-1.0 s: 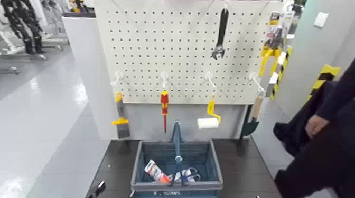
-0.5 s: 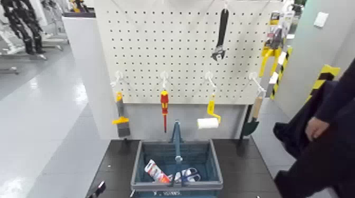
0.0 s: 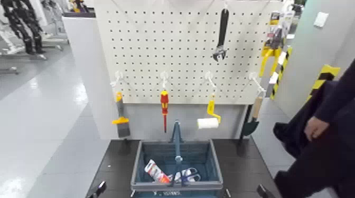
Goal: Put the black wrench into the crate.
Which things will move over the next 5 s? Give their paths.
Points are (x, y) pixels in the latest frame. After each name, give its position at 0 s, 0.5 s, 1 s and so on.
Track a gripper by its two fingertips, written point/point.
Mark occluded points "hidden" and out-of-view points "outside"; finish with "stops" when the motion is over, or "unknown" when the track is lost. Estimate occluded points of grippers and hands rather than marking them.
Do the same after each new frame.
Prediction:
left gripper: (104, 182)/(134, 190) (105, 181)/(136, 190) (108, 180)/(138, 189) (110, 178)/(140, 188) (112, 177)/(141, 187) (114, 175)/(143, 186) (117, 173)/(146, 184) (119, 172)/(148, 183) stops
right gripper: (226, 189)/(260, 185) (233, 170)/(265, 165) (233, 143)/(262, 139) (230, 121)/(257, 116) (225, 100)/(250, 95) (220, 80)/(245, 74) (217, 58)/(241, 52) (214, 44)/(235, 38) (213, 38)/(227, 33) (214, 35)/(223, 33) (215, 30)/(222, 28)

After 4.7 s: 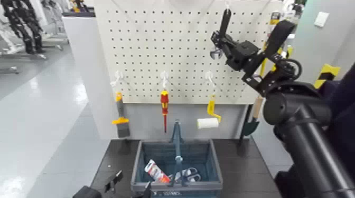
black adjustable wrench: (222, 35) (224, 28) (226, 22) (224, 47) (219, 78) (211, 107) (203, 137) (197, 153) (191, 170) (181, 171) (177, 170)
right gripper: (214, 34)/(221, 33) (216, 27)/(222, 25) (217, 19)/(224, 18) (215, 45)/(221, 43) (210, 77)/(217, 75) (204, 106)/(210, 104) (197, 135)/(204, 133) (194, 143)/(203, 141) (191, 152)/(203, 148) (194, 153)/(212, 148) (205, 158)/(229, 152)

